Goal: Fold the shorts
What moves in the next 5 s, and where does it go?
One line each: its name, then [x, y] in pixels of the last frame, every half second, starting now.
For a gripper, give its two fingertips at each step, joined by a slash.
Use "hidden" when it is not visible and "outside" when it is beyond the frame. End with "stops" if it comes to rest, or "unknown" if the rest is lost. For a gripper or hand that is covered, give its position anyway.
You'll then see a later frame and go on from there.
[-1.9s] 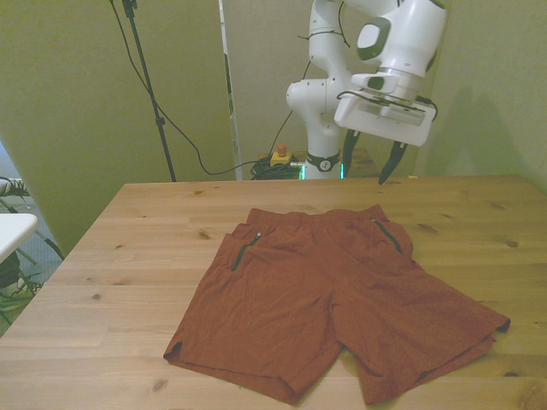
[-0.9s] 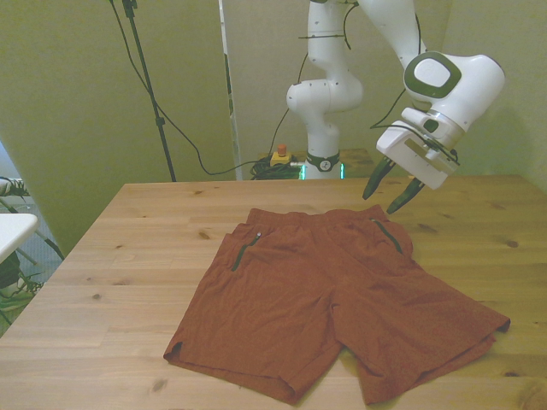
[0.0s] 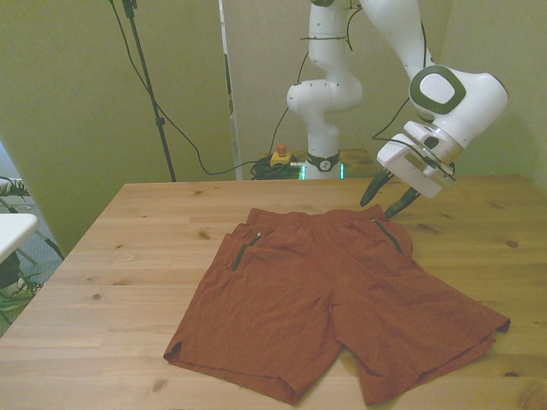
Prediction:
rust-red shorts: [325, 304] [325, 304] [325, 303] [326, 301] [324, 297] [312, 290] [305, 286] [294, 283] [287, 286] stops
gripper: [364, 203]/[385, 214] [361, 205]/[375, 214] [366, 208]/[373, 213] [371, 209]/[371, 209] [364, 183]/[364, 183] [316, 177]/[316, 177] [298, 171]/[298, 171] [269, 174]/[269, 174] [242, 201]/[242, 201] [233, 202]/[242, 205] [230, 175]/[252, 183]

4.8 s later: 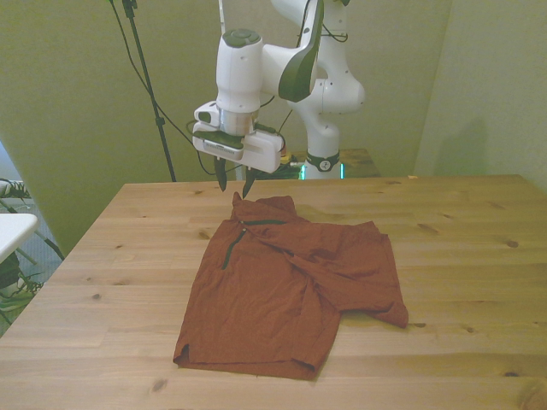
gripper: [226, 188]/[242, 194] [293, 186]/[322, 194] [345, 202]/[364, 212] [370, 200]/[383, 210] [354, 207]/[368, 217] [349, 215]/[364, 225] [345, 223]/[361, 233] [357, 234]/[374, 243] [359, 241]/[370, 247] [360, 246]/[362, 247] [323, 232]/[325, 233]

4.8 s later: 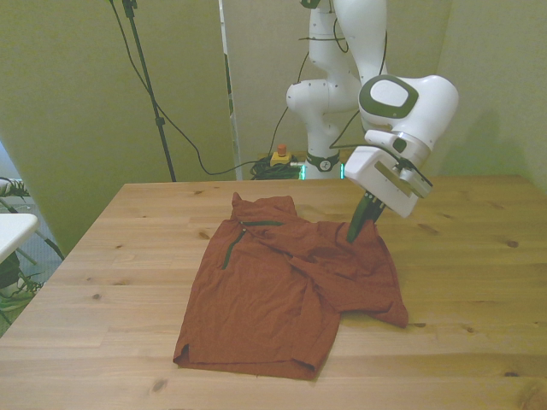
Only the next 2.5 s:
rust-red shorts: [285, 288] [266, 298] [259, 300] [248, 303] stops
gripper: [350, 238]/[352, 239] [285, 240]/[285, 240] [243, 254]/[243, 254] [190, 278]/[190, 278] [176, 278]/[196, 286] [282, 222]/[318, 224]

